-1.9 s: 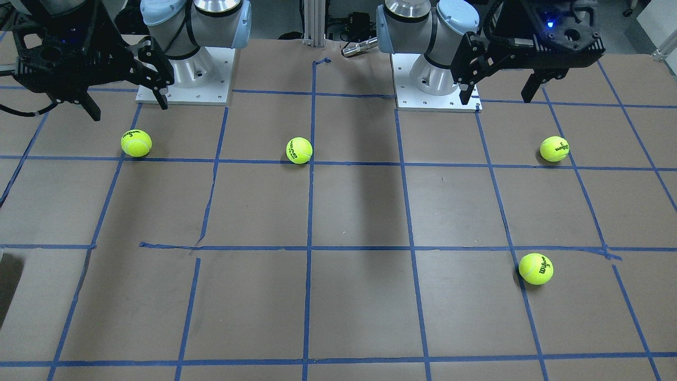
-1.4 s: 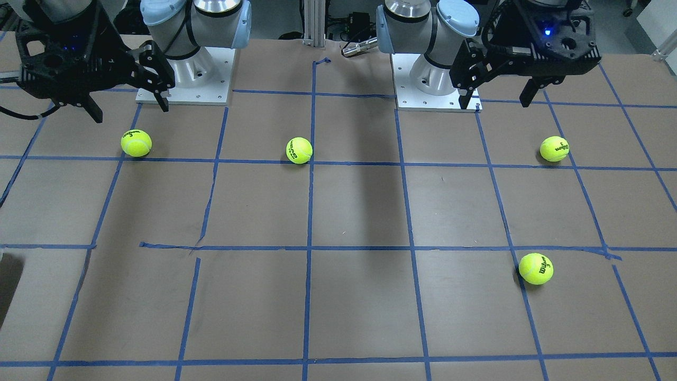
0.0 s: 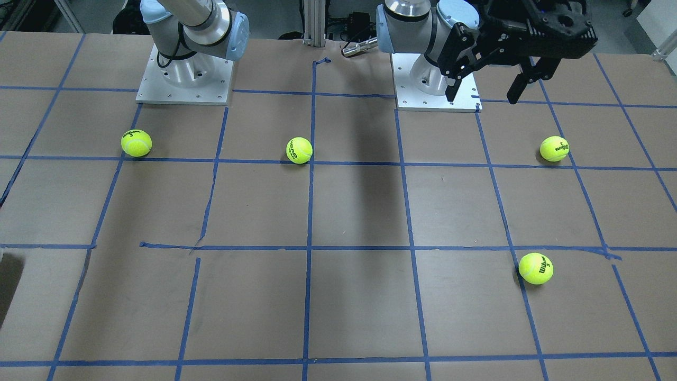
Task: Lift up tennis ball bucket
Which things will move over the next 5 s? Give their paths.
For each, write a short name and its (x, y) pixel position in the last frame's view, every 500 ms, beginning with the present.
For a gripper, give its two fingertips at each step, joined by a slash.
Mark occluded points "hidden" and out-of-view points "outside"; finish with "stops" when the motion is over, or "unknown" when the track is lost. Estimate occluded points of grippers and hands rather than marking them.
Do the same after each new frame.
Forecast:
clear tennis ball can with white label: hidden hidden hidden hidden hidden hidden hidden hidden (220, 274) (272, 263) (302, 259)
robot's left gripper: (508, 103)/(452, 101) (501, 104)/(448, 103) (498, 99)/(445, 99) (499, 101)/(447, 100) (506, 101)/(453, 102) (504, 106)/(451, 107) (501, 117)/(449, 118) (497, 122)/(445, 122) (488, 124)/(437, 122) stops
robot's right gripper: outside outside outside outside outside outside outside (132, 284)/(97, 314) (273, 271)/(258, 306) (338, 247)/(335, 278) (363, 238)/(366, 267)

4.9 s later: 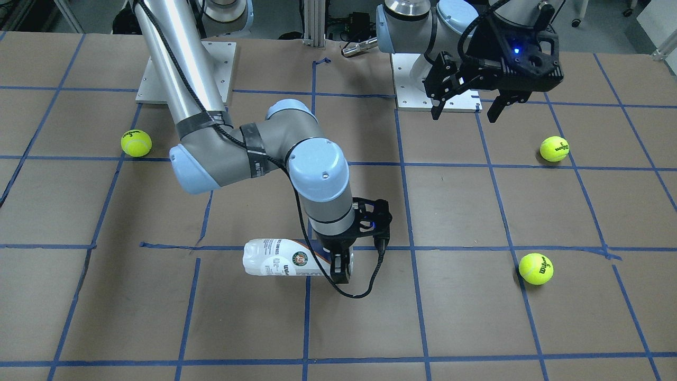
clear tennis ball can with white label: (297, 258) (315, 261) (322, 273) (323, 290) (325, 307) (325, 311) (325, 313) (325, 313) (325, 313) (330, 313) (343, 312)
robot's left gripper: (486, 119)/(435, 117) (486, 120)/(434, 118) (486, 123)/(435, 121) (460, 164)/(414, 159) (431, 230)/(388, 222) (426, 279)/(383, 272) (409, 301)/(371, 299) (398, 306)/(364, 307) (385, 309)/(353, 313) (376, 307)/(348, 313) (362, 310)/(353, 313)
robot's right gripper: (360, 239)/(363, 268) (361, 235)/(365, 271) (339, 246)/(335, 288) (261, 225)/(236, 271) (177, 146)/(132, 187) (161, 114)/(105, 142) (171, 93)/(109, 105) (197, 90)/(137, 88) (191, 103)/(131, 100) (184, 107)/(122, 102) (184, 106)/(122, 102)

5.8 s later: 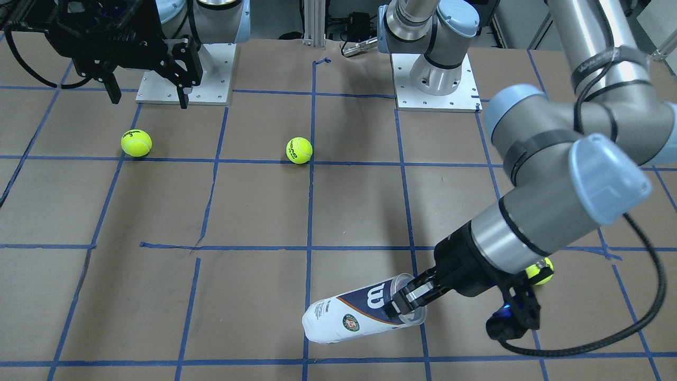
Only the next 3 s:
clear tennis ball can with white label: (365, 310) (382, 300) (398, 291) (393, 291) (389, 290) stops
robot's left gripper: (404, 306)/(402, 307) (408, 284)/(405, 283) (385, 278)/(382, 277) (375, 285)/(373, 284) (365, 283)/(358, 281) (370, 272)/(352, 268) (425, 214)/(368, 204)

